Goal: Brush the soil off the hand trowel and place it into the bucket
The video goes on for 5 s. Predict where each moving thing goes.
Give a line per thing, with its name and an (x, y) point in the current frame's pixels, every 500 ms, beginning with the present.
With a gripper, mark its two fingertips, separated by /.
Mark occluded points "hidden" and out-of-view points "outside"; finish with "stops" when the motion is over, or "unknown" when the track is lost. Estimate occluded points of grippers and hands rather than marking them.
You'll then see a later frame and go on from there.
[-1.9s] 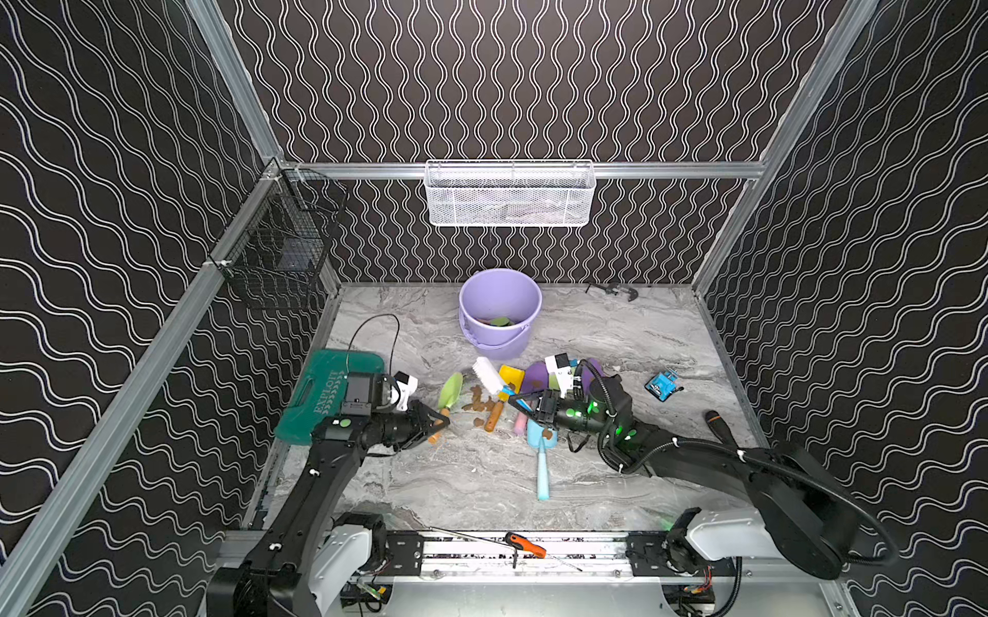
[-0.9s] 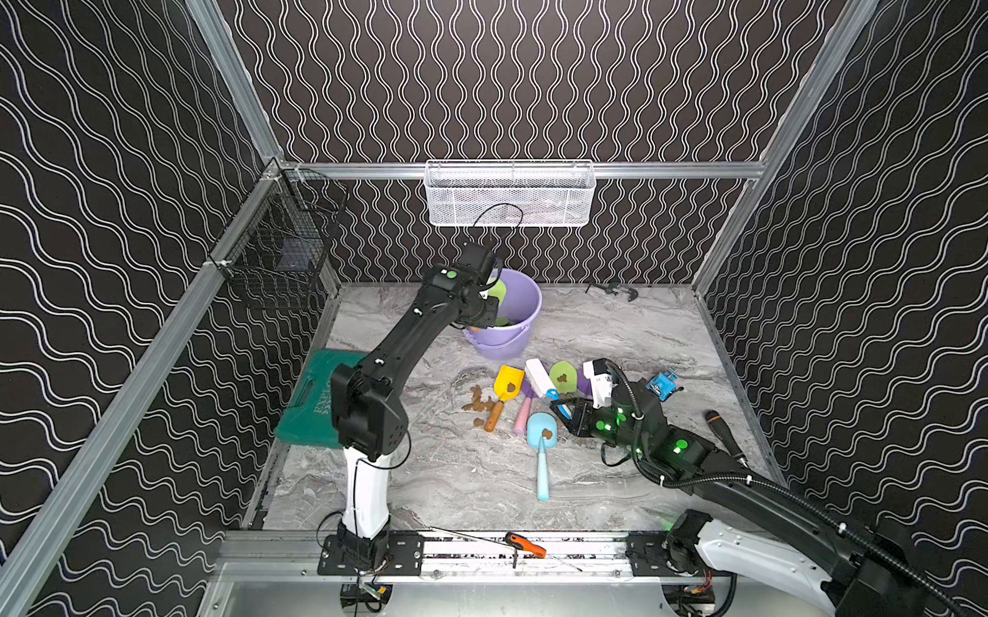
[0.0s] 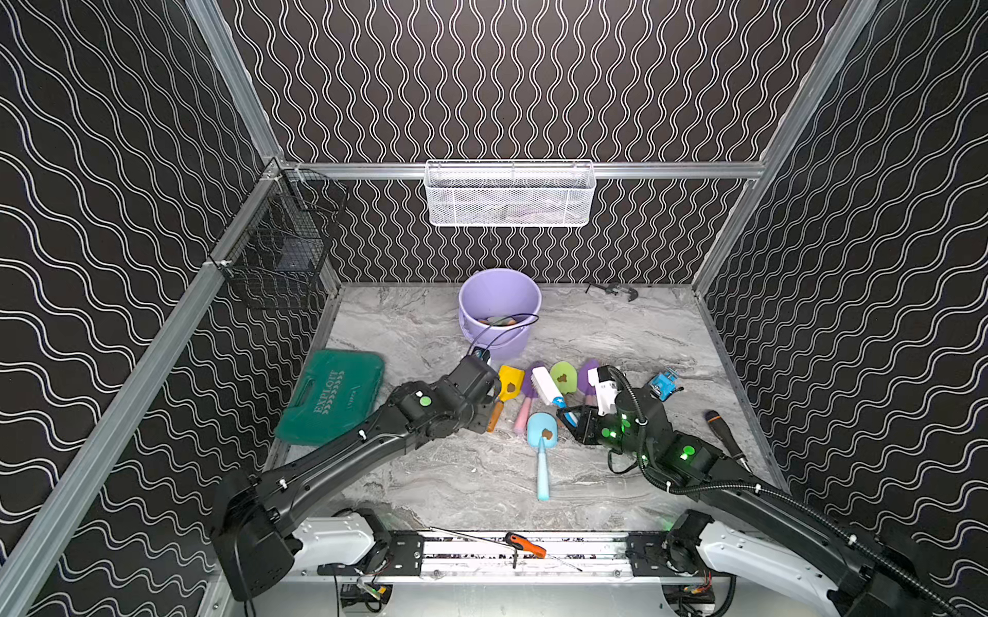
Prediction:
yellow trowel with wooden handle: (505, 395) (506, 394) (507, 394) (508, 393) (506, 393) (503, 387) (483, 396) (478, 402) (469, 402) (469, 403) hidden
white brush with blue handle: (554, 398) (554, 400) (554, 402) (554, 404) (553, 405) (553, 406) (546, 396) (516, 416) (503, 406) (499, 403) (492, 405)
robot's left gripper: (466, 400)/(488, 408) (475, 416)/(498, 424) (482, 419)/(502, 426) (487, 420)/(503, 425) (489, 416)/(500, 419) (491, 411)/(498, 414) (470, 424)/(478, 427) (456, 435)/(464, 438) (449, 435)/(457, 439) stops
robot's right gripper: (558, 412)/(563, 413) (558, 416)/(563, 417) (557, 417)/(562, 417) (558, 418)/(564, 418) (557, 419)/(563, 420) (557, 419)/(563, 419) (550, 411)/(556, 411) (512, 429)/(518, 427) (506, 414)/(512, 412) (491, 436)/(496, 433) (495, 408)/(502, 406)

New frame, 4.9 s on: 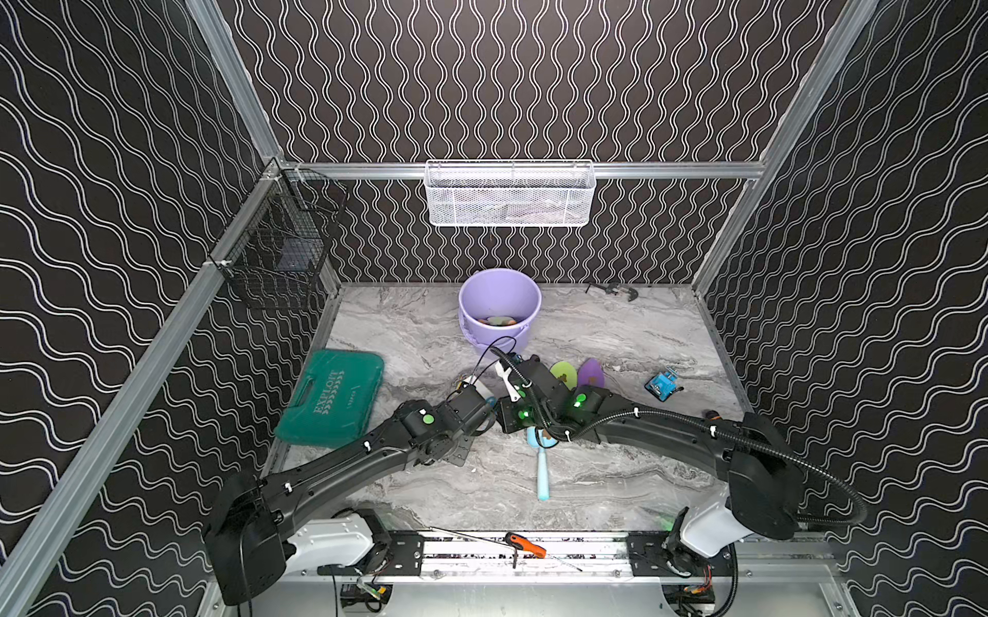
yellow trowel with wooden handle: hidden (466, 404) hidden hidden hidden hidden (490, 395) (496, 388) (493, 377) stops
white brush with blue handle: (491, 403) (497, 413) (489, 407) (491, 392) (494, 424) (521, 408) (546, 393) (552, 383) (542, 376) (534, 380) (530, 380)
robot's left gripper: (446, 439)/(454, 442) (446, 439)/(454, 443) (450, 441)/(457, 445) (449, 444)/(456, 447) (449, 446)/(456, 450) (450, 445)/(458, 448) (479, 418)/(485, 418) (488, 408)/(490, 405) (489, 397)/(489, 392) stops
robot's right gripper: (492, 412)/(499, 410) (494, 418)/(500, 416) (489, 416)/(495, 415) (497, 406)/(502, 405) (496, 429)/(502, 427) (505, 401)/(511, 400) (547, 402)/(552, 402) (562, 395)/(566, 395) (546, 394)/(548, 395) (540, 392)/(542, 393) (535, 400)/(537, 401)

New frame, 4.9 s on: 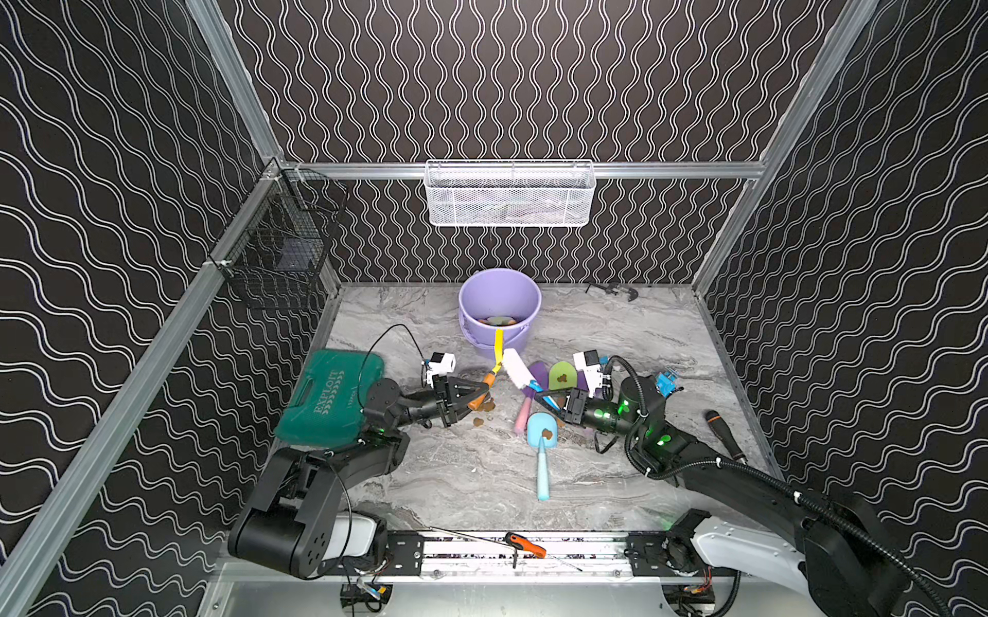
yellow trowel with wooden handle: (492, 369) (480, 376) (467, 384) (463, 390) (471, 392) (486, 345) (500, 302) (500, 306) (499, 319) stops
white brush with blue handle: (529, 383) (532, 370) (534, 358) (528, 361) (509, 389) (537, 386) (563, 383) (564, 386) (571, 387) (585, 401) (586, 409)
robot's left gripper: (489, 394)/(488, 389) (488, 395)/(488, 391) (464, 405)/(469, 402) (454, 417)/(462, 418) (459, 418)/(467, 420) (482, 370)/(490, 372) (484, 325)/(491, 327) (484, 317)/(495, 319) (468, 340)/(485, 344) (493, 462)/(511, 471) (523, 475)/(546, 488)
robot's right gripper: (535, 397)/(537, 398) (537, 403)/(539, 405) (531, 399)/(534, 401) (526, 373)/(531, 372) (513, 398)/(518, 398) (556, 390)/(562, 390) (563, 394)/(568, 395) (561, 396)/(567, 397) (573, 398)/(578, 398) (587, 415)/(593, 417) (586, 421)/(592, 423)

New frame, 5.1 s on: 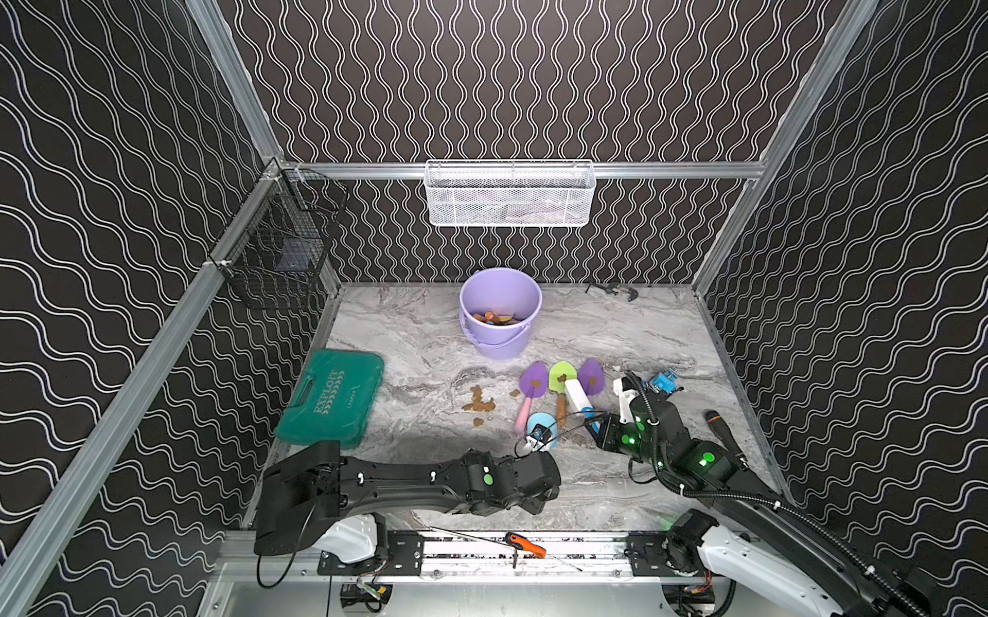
light blue trowel: (542, 449) (542, 449) (542, 449) (542, 449) (544, 450) (531, 447) (492, 430) (469, 420) stops
white brush with blue handle: (585, 410) (584, 411) (584, 412) (584, 412) (584, 412) (579, 410) (545, 421) (512, 431) (504, 417) (504, 427) (500, 414)
robot's left gripper: (525, 474)/(548, 488) (525, 474)/(547, 487) (527, 480)/(548, 492) (527, 482)/(547, 493) (528, 478)/(538, 483) (521, 479)/(529, 484) (461, 461)/(470, 466) (450, 452)/(459, 456) stops
robot's right gripper: (585, 422)/(591, 423) (585, 424)/(590, 425) (586, 424)/(591, 425) (585, 425)/(591, 426) (585, 425)/(591, 426) (584, 424)/(589, 425) (551, 434)/(556, 434) (514, 446)/(519, 443) (506, 432)/(512, 430) (502, 429)/(508, 427) (500, 424)/(506, 421)

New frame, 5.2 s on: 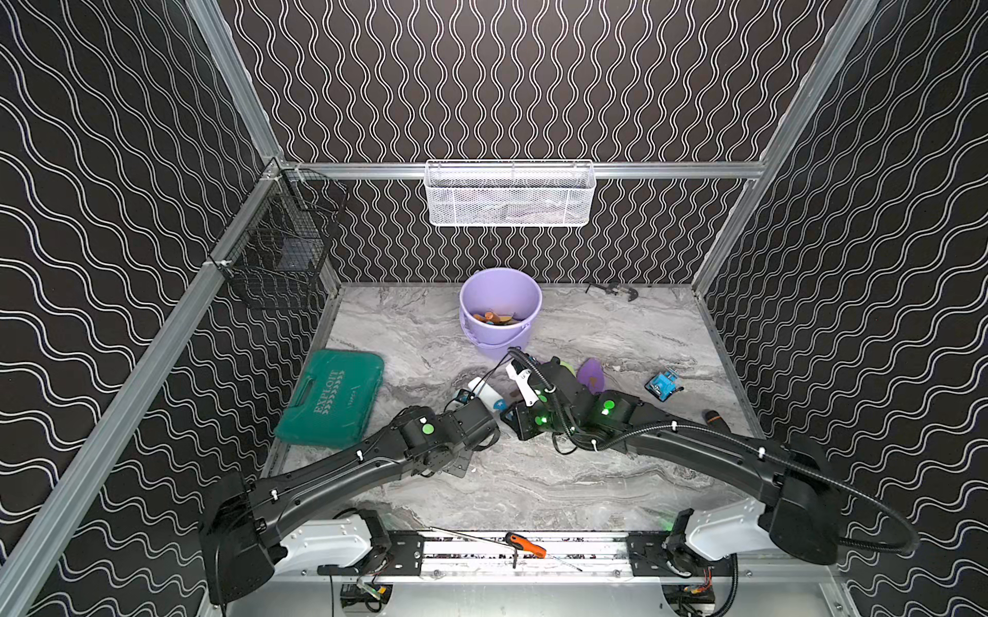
light blue trowel: (463, 418) (462, 418) (462, 417) (462, 416) (462, 416) (463, 416) (464, 416) (465, 416) (471, 412) (469, 390) (476, 386)
white brush with blue handle: (497, 404) (497, 427) (496, 426) (496, 404) (490, 425) (488, 402) (492, 414) (489, 401) (509, 387) (536, 381) (522, 385)
robot's left gripper: (444, 449)/(453, 452) (442, 450)/(451, 453) (442, 448)/(451, 451) (441, 448)/(450, 452) (441, 448)/(450, 452) (441, 449)/(450, 452) (443, 450)/(452, 453) (442, 451)/(451, 455) (454, 443)/(464, 445) (467, 412)/(471, 408) (473, 407)/(474, 402)
robot's right gripper: (501, 417)/(508, 414) (497, 430)/(503, 428) (497, 427)/(502, 425) (498, 416)/(504, 414) (493, 431)/(498, 429) (495, 411)/(501, 409) (491, 422)/(496, 420) (495, 412)/(501, 411) (513, 397)/(518, 397) (541, 394)/(545, 394) (531, 395)/(533, 396)

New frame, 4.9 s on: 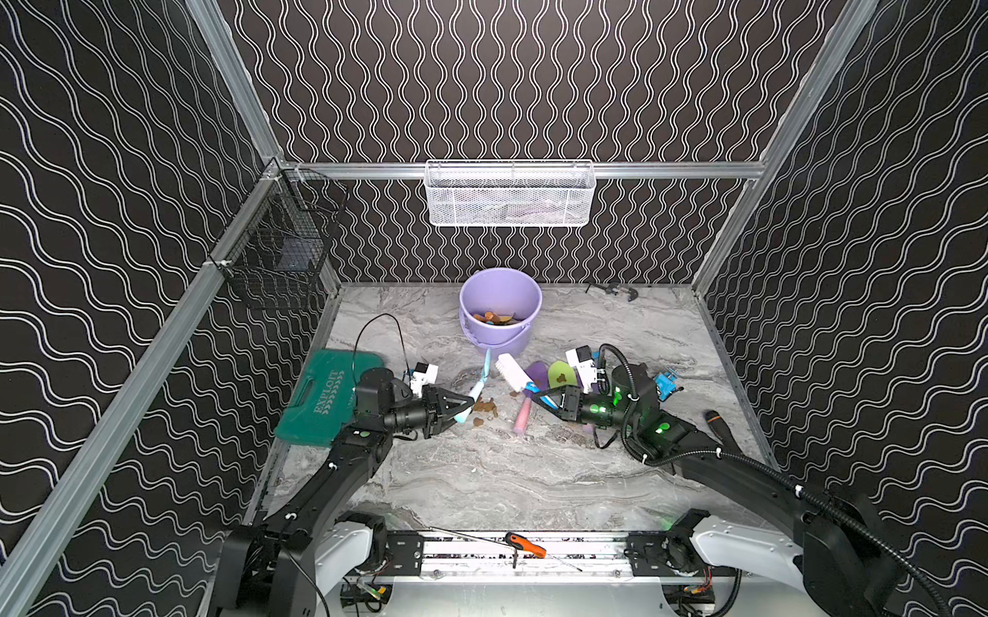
light blue trowel: (477, 387) (475, 383) (468, 376) (459, 367) (460, 386) (470, 400) (474, 405) (480, 390) (496, 328) (501, 303) (499, 316)
white brush with blue handle: (525, 384) (515, 386) (517, 383) (526, 375) (506, 383) (499, 391) (490, 405) (515, 384) (548, 378) (561, 381) (565, 383)
robot's left gripper: (472, 408)/(473, 402) (473, 402)/(473, 397) (473, 404)/(473, 398) (465, 392)/(468, 387) (454, 414)/(462, 415) (452, 419)/(461, 423) (456, 424)/(464, 428) (457, 417)/(466, 421) (477, 342)/(486, 346) (485, 317)/(495, 321) (463, 323)/(483, 330)
robot's right gripper: (533, 397)/(536, 398) (526, 396)/(528, 397) (519, 420)/(521, 422) (523, 397)/(525, 398) (509, 391)/(513, 390) (499, 403)/(504, 402) (486, 417)/(491, 416) (517, 395)/(523, 395) (552, 391)/(557, 391) (562, 395)/(567, 395) (570, 398)/(576, 398)

